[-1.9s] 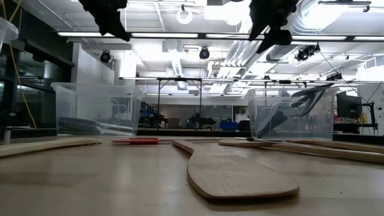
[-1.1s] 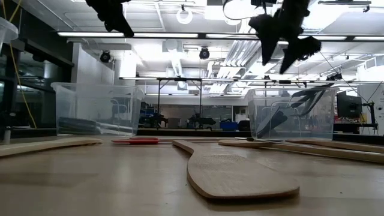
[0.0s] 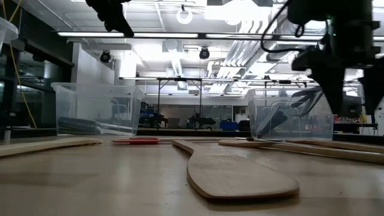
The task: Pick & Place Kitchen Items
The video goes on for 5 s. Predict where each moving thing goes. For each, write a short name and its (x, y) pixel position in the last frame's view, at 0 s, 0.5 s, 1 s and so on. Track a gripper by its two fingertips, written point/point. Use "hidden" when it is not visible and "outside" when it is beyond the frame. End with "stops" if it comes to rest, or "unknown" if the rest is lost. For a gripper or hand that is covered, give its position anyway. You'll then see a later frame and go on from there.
wooden spatula: (341, 145) (341, 145) (341, 145) (341, 145) (341, 145) (339, 145) (334, 138) (319, 116) (290, 88) (256, 66) (228, 41)
robot's left gripper: (134, 35)/(134, 35) (134, 35)/(134, 35) (134, 35)/(134, 35) (135, 34)/(135, 34) (135, 35)/(135, 35) (135, 35)/(135, 35) (135, 35)/(135, 35) (133, 36)/(133, 36) (135, 35)/(135, 35) (142, 29)/(142, 29) (156, 28)/(156, 28)
robot's right gripper: (337, 112)/(369, 113) (358, 126)/outside (369, 144)/outside (381, 160)/outside outside outside outside (376, 119)/outside (333, 88)/(337, 90) (285, 78)/(288, 79) (243, 59)/(245, 62)

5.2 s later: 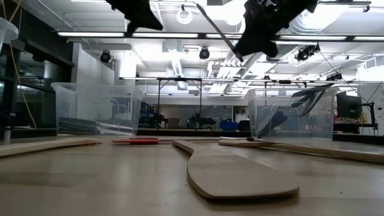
wooden spatula: (220, 32) (226, 5) (224, 2) (220, 3) (215, 4) (208, 5) (202, 5) (202, 7) (202, 9) (194, 11) (163, 10)
robot's left gripper: (163, 28)/(163, 28) (180, 27)/(180, 27) (192, 15)/(194, 10) (196, 2)/outside (204, 12)/outside (204, 16)/outside (208, 15)/outside (211, 11)/(212, 6) (211, 14)/(212, 9) (202, 16)/(204, 12) (167, 22)/(169, 18)
robot's right gripper: (235, 52)/(237, 56) (229, 21)/(228, 26) (228, 19)/(226, 24) (223, 20)/(221, 25) (217, 23)/(216, 27) (211, 24)/(210, 28) (205, 25)/(204, 30) (206, 26)/(205, 31) (206, 27)/(205, 34) (212, 21)/(210, 42) (216, 28)/(214, 48)

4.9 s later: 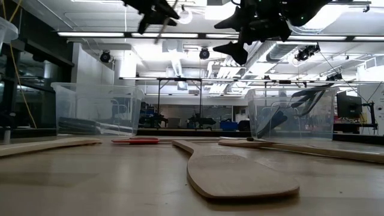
wooden spatula: (172, 11) (130, 7) (88, 4) (18, 7) hidden hidden hidden hidden hidden hidden hidden
robot's left gripper: (177, 22)/(179, 18) (122, 13)/(124, 6) outside outside outside stops
robot's right gripper: (215, 27)/(214, 48) (216, 28)/(214, 49) (216, 29)/(214, 49) (217, 32)/(216, 53) (217, 33)/(216, 53) (219, 36)/(218, 56) (221, 39)/(220, 59) (223, 42)/(222, 62) stops

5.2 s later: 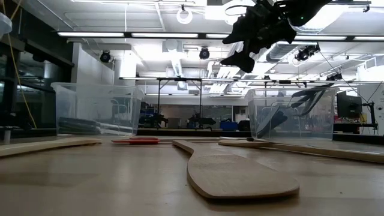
red silicone spatula with wooden handle: (165, 141) (165, 141) (165, 141) (165, 141) (165, 141) (165, 141) (165, 141) (164, 141) (162, 141) (158, 139) (174, 109)
robot's left gripper: outside outside outside (147, 62)/(151, 56) (156, 120)/(164, 116) (157, 126)/(164, 125) (161, 134)/(168, 134) (148, 145)/(154, 147) (148, 146)/(150, 147) (153, 139)/(155, 139) (167, 110)/(168, 109)
robot's right gripper: (223, 42)/(222, 62) (223, 42)/(222, 62) (222, 46)/(222, 64) (222, 45)/(224, 65) (235, 33)/(238, 52) (238, 31)/(242, 49) (241, 35)/(245, 53) (243, 38)/(247, 56) (245, 40)/(250, 58) stops

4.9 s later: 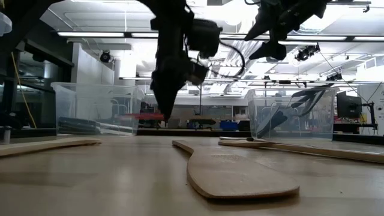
red silicone spatula with wooden handle: (170, 117) (190, 77) (206, 49) (220, 35) (228, 26) (233, 19) (235, 16) (236, 15) (242, 21) (258, 39) (267, 57)
robot's left gripper: (165, 117)/(166, 117) (175, 79)/(176, 78) (193, 54)/(195, 53) (217, 38)/(219, 36) (228, 27)/(230, 25) (237, 14)/(237, 12) (238, 13)/(238, 10) (238, 12)/(238, 9) (237, 16)/(239, 7) (228, 28)/(233, 19) (219, 37)/(223, 32)
robot's right gripper: (245, 41)/(250, 58) (250, 36)/(255, 50) (262, 17)/(267, 31) (254, 10)/(260, 27) outside/(244, 15) outside/(243, 3) outside outside outside (258, 14)/(260, 16) (280, 36)/(282, 38)

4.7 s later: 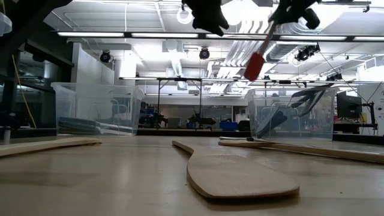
red silicone spatula with wooden handle: (264, 47) (269, 64) (274, 81) (277, 90) (278, 92) (274, 102) (272, 109) stops
robot's left gripper: (222, 34)/(227, 28) (218, 37)/(223, 32) (217, 38)/(222, 33) (214, 40)/(219, 35) (214, 40)/(219, 35) (214, 40)/(219, 35) (206, 46)/(210, 42) (193, 68)/(195, 64) (190, 81)/(184, 70) (193, 93)/(170, 87) (215, 95)/(182, 98)
robot's right gripper: (268, 23)/(270, 24) (283, 40)/(286, 42) (281, 58)/(284, 59) (286, 72)/(289, 72) (289, 79)/(292, 80) (286, 75)/(295, 77) (280, 62)/(293, 66) (275, 37)/(285, 43) (276, 19)/(281, 30) (288, 11)/(289, 24) (293, 4)/(294, 20)

